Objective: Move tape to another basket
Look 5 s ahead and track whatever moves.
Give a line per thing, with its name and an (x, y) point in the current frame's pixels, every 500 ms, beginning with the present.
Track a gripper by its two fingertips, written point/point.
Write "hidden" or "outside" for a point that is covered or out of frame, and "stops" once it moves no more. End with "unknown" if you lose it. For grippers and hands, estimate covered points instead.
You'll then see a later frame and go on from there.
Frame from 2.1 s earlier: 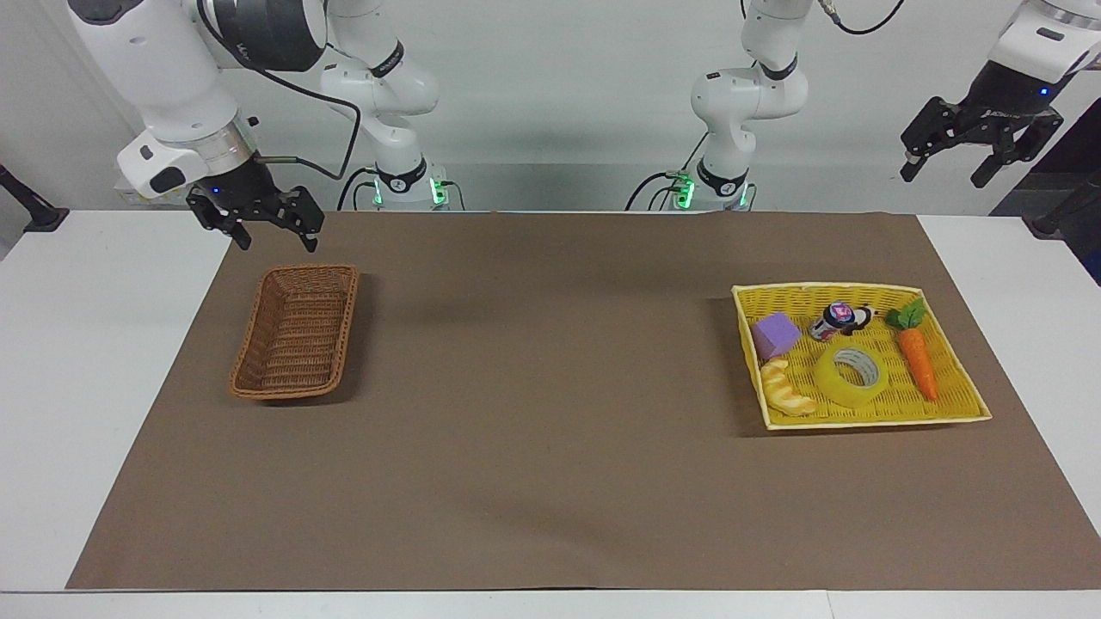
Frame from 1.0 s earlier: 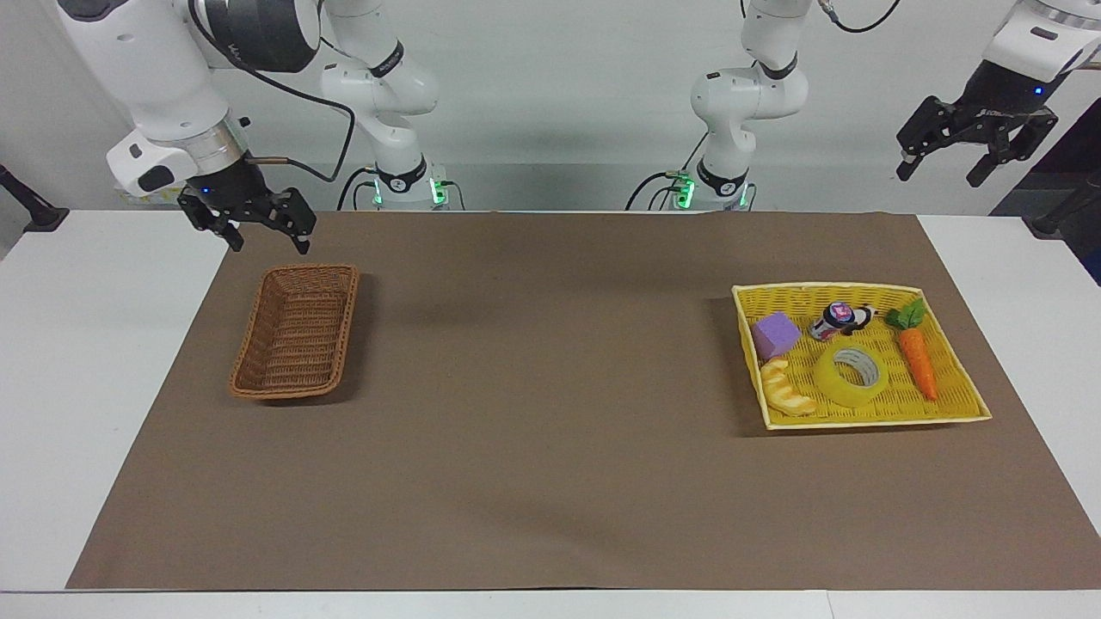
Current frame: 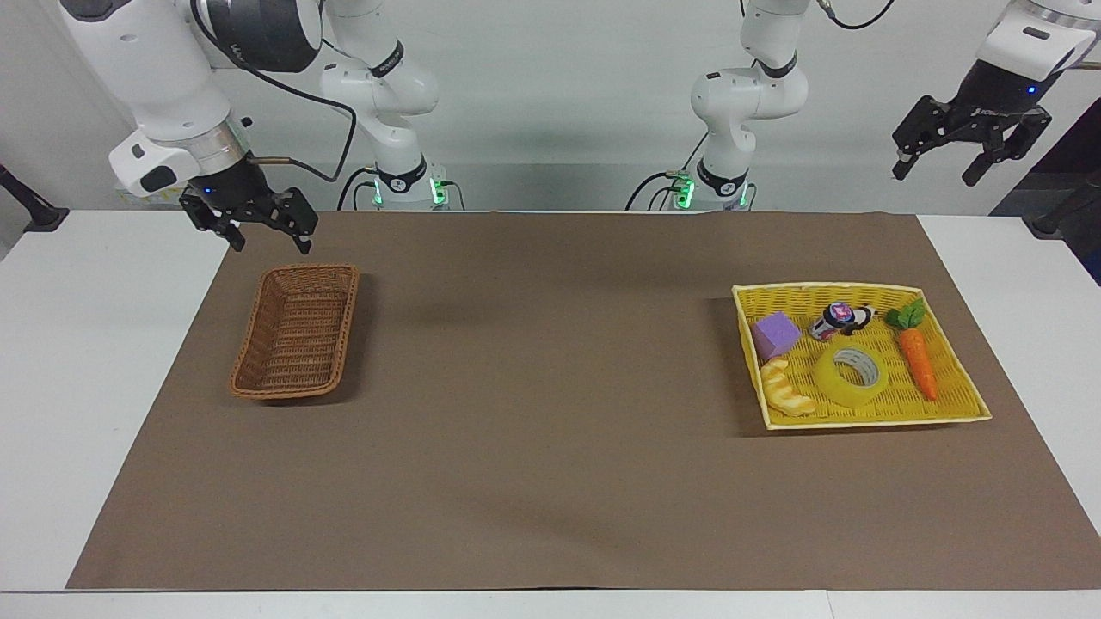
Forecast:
yellow tape roll: (852, 375) (852, 375) (852, 375) (852, 375) (852, 375) (852, 375) (851, 374) (845, 368) (809, 354) (696, 329) (649, 316)
robot's left gripper: (901, 176)/(965, 181) (900, 176)/(965, 181) (898, 197)/(962, 201) (882, 265)/(941, 269) (877, 323)/(932, 326) (868, 370)/(917, 372) (854, 373)/(899, 376) (863, 378)/(874, 379) (826, 362)/(838, 364) (713, 338)/(725, 339) (628, 315)/(639, 316)
robot's right gripper: (243, 246)/(304, 249) (243, 246)/(304, 249) (243, 246)/(304, 249) (245, 246)/(306, 249) (241, 249)/(301, 256) (242, 247)/(301, 254) (244, 247)/(303, 253) (258, 253)/(315, 259) (304, 290)/(354, 292) (379, 307)/(418, 301) (449, 302)/(480, 289)

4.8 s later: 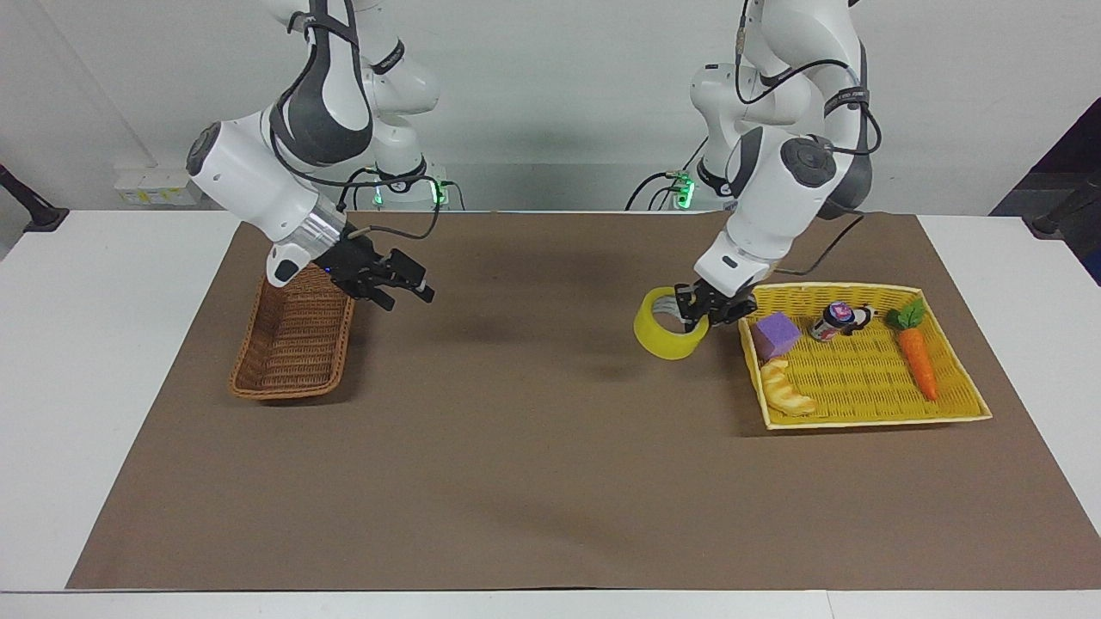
yellow tape roll: (671, 323) (624, 308) (564, 300) (559, 299) (557, 299) (558, 302) (560, 307) (560, 308) (516, 313) (436, 319) (349, 326)
robot's left gripper: (662, 324)/(673, 325) (599, 308)/(610, 309) (576, 306)/(587, 307) (571, 306)/(582, 307) (571, 307)/(582, 307) (571, 307)/(582, 307) (556, 301)/(590, 304) (560, 301)/(606, 306) (643, 304)/(690, 309) (777, 300)/(833, 306) (884, 248)/(953, 255)
robot's right gripper: (419, 302)/(453, 293) (476, 304)/(504, 290) (514, 299)/(542, 285) (526, 299)/(545, 290) (526, 299)/(545, 290) (526, 299)/(545, 291) (531, 299)/(548, 291) (528, 301)/(546, 294) (495, 310)/(513, 304) (404, 307)/(426, 304) (313, 311)/(342, 313)

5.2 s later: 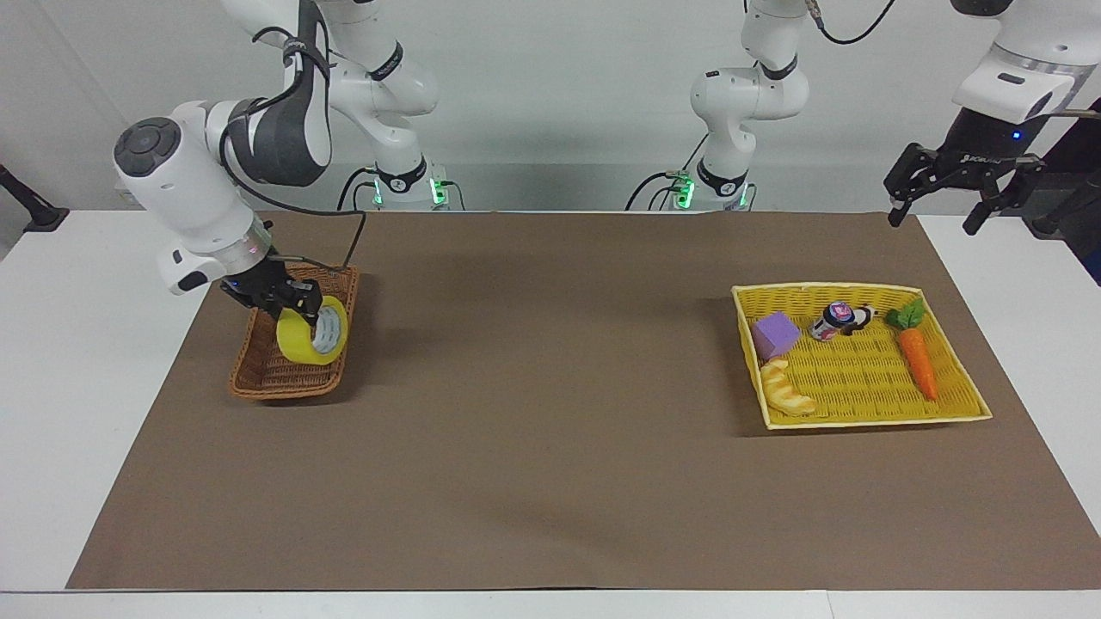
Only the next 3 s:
robot's left gripper: (897, 226)/(967, 232) (903, 210)/(975, 218) (902, 208)/(973, 216) (901, 208)/(972, 216) stops
robot's right gripper: (286, 317)/(315, 320) (268, 325)/(296, 327) (253, 329)/(300, 332) (249, 336)/(305, 339) (259, 287)/(320, 288) (251, 220)/(314, 217) (234, 220)/(297, 220)

